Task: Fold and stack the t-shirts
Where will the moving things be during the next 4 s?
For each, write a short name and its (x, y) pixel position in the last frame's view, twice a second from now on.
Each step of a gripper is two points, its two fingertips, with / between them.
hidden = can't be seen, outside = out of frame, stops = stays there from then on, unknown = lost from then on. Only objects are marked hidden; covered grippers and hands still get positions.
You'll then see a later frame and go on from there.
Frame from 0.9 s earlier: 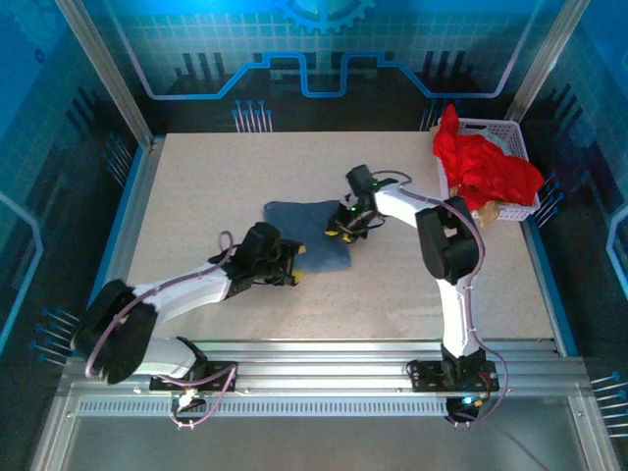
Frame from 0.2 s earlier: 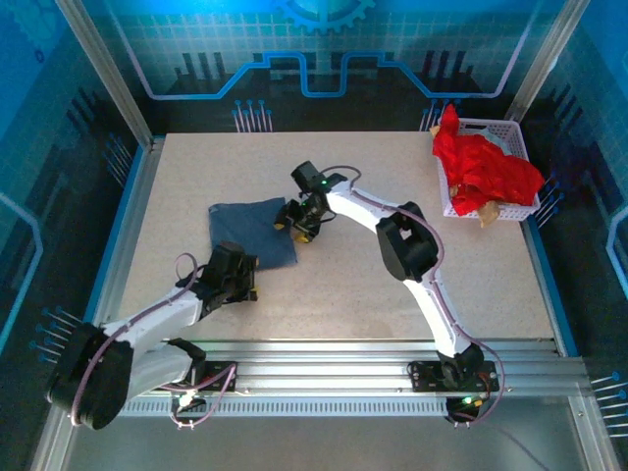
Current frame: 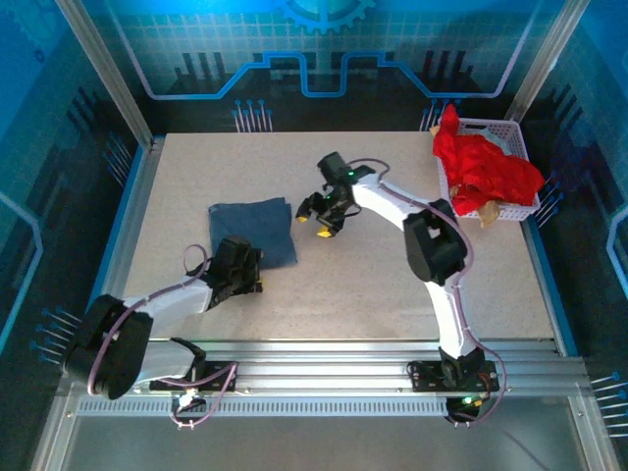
folded blue t-shirt: (252, 235) (248, 226) (215, 190) (210, 168) stops
robot's left gripper: (260, 277)/(260, 256) (262, 255)/(261, 248) (223, 214)/(223, 211) (214, 191)/(214, 187) (207, 202)/(211, 170) (184, 222)/(204, 192) (187, 250)/(221, 242) (184, 228)/(216, 219) (195, 221)/(227, 216)
robot's right gripper: (300, 222)/(317, 233) (328, 221)/(344, 233) (349, 219)/(366, 231) (355, 220)/(372, 234) (357, 189)/(378, 203) (380, 183)/(410, 193) (410, 244)/(445, 243) (414, 221)/(448, 221) (414, 219)/(448, 219)

